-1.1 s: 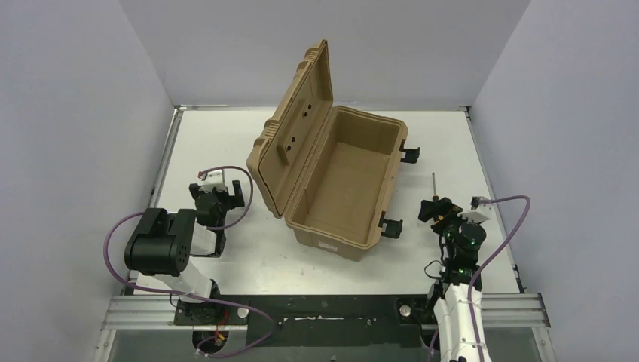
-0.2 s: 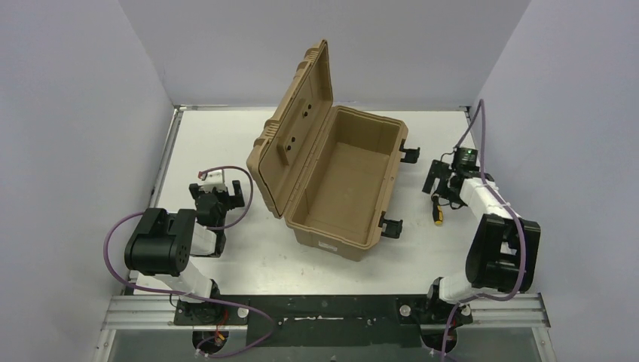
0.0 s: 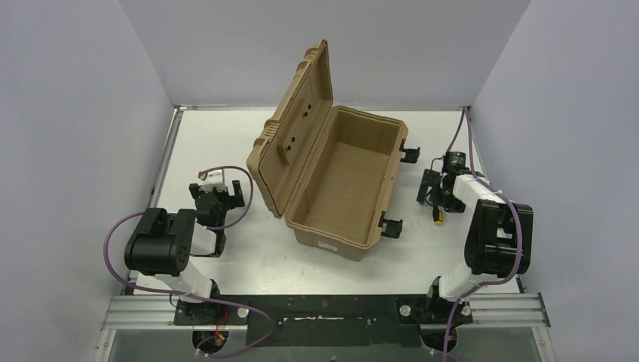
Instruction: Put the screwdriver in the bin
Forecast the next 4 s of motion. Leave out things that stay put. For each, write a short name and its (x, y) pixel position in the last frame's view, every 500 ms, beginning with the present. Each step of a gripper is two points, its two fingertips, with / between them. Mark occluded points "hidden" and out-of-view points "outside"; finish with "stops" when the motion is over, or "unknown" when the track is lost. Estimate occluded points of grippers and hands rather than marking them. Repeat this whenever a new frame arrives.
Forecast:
screwdriver with black and yellow handle: (436, 200) (431, 189) (414, 107) (350, 154) (343, 190) stops
right gripper: (420, 200)/(454, 209) (426, 192)/(436, 194) (407, 120)/(417, 123) (346, 163)/(356, 164) (339, 196)/(350, 196) (338, 193)/(356, 193) (351, 162)/(385, 166) (400, 145)/(437, 151) (430, 189)/(467, 197)

